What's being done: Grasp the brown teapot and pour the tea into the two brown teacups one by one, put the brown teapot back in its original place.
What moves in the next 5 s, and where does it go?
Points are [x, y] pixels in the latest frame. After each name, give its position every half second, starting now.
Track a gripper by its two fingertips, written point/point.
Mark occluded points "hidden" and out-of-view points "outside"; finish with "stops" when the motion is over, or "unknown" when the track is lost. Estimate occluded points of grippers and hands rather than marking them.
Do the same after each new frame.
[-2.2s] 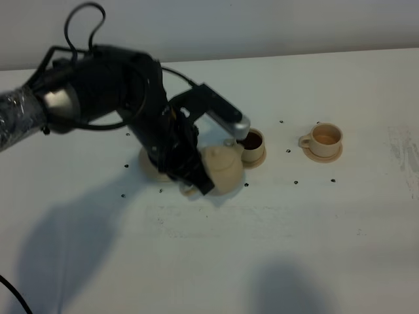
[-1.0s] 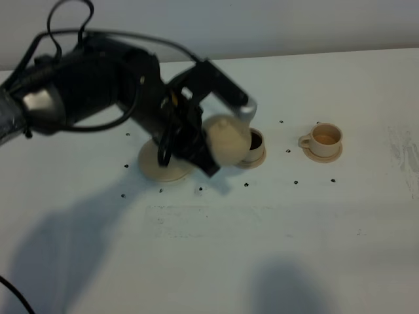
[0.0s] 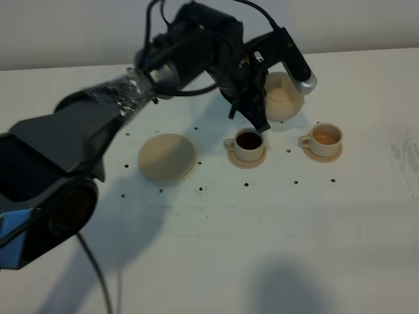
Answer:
brown teapot: [280, 97] [282, 92] [285, 90] [293, 95] [298, 101] [296, 104] [294, 104] [295, 105] [300, 105] [306, 104] [308, 100]
black robot gripper: [249, 107]/[256, 114] [251, 98]/[256, 106] [255, 91]/[258, 100] [264, 89]/[265, 98] [269, 89]/[269, 99] [270, 87]/[268, 96] [273, 82]/[269, 91] [275, 82]/[271, 90] [282, 80]/[277, 88] [290, 78]/[284, 86] [293, 75]/[288, 82]

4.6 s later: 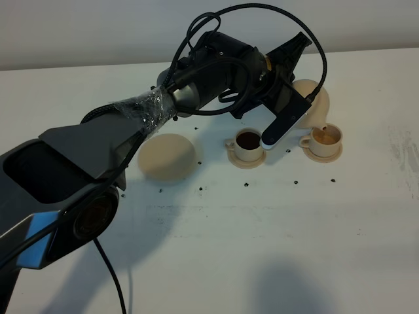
brown teapot: [307, 103] [309, 99] [309, 97] [307, 98] [305, 99] [304, 101] [305, 103] [305, 98] [308, 95] [311, 91] [310, 90]
black robot gripper: [291, 78]/[285, 86] [294, 74]/[288, 81] [295, 72]/[289, 79] [294, 72]/[288, 79] [293, 73]/[287, 80] [292, 74]/[286, 82] [295, 76]/[289, 83] [295, 71]/[289, 78] [299, 68]/[293, 75] [301, 64]/[295, 71] [302, 64]/[295, 70]

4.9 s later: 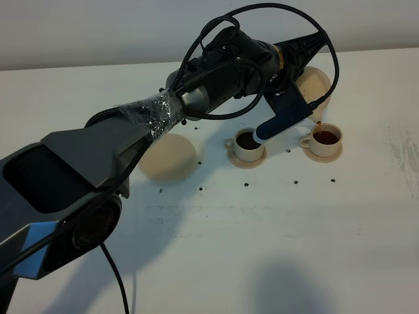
brown teapot: [310, 90] [311, 91] [313, 90] [316, 89] [316, 90] [316, 91] [314, 94] [312, 94] [303, 76] [293, 98] [302, 126]
black robot gripper: [301, 63]/[295, 70] [304, 64]/[297, 70] [307, 63]/[300, 69] [310, 62]/[303, 68] [310, 63]/[303, 69] [308, 64]/[301, 70] [304, 67]/[297, 74] [296, 69]/[291, 77] [276, 66]/[275, 75] [262, 105]/[268, 112] [268, 136]/[276, 143]

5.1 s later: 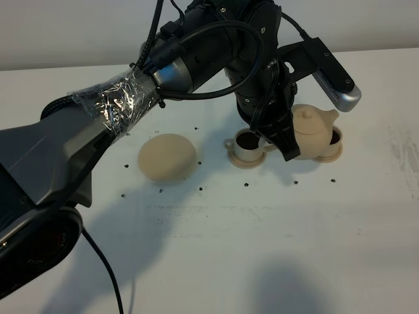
brown teapot: [306, 132] [284, 171] [282, 173] [279, 174] [255, 152] [219, 144] [177, 147] [151, 149] [154, 150] [158, 150] [158, 150]
black robot gripper: [271, 142]/[279, 148] [251, 181]/[259, 187] [250, 184]/[258, 190] [248, 186]/[256, 193] [224, 164]/[232, 171] [190, 159]/[198, 165] [150, 164]/[159, 170] [126, 168]/[135, 173] [131, 168]/[140, 173] [134, 169]/[146, 174] [119, 168]/[144, 170]

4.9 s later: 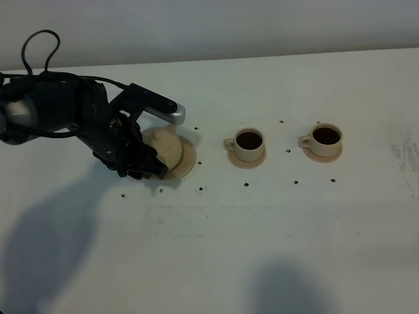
black robot gripper: [130, 173]/[156, 177] [60, 141]/[82, 138] [0, 130]/[5, 123] outside outside outside outside outside outside outside outside

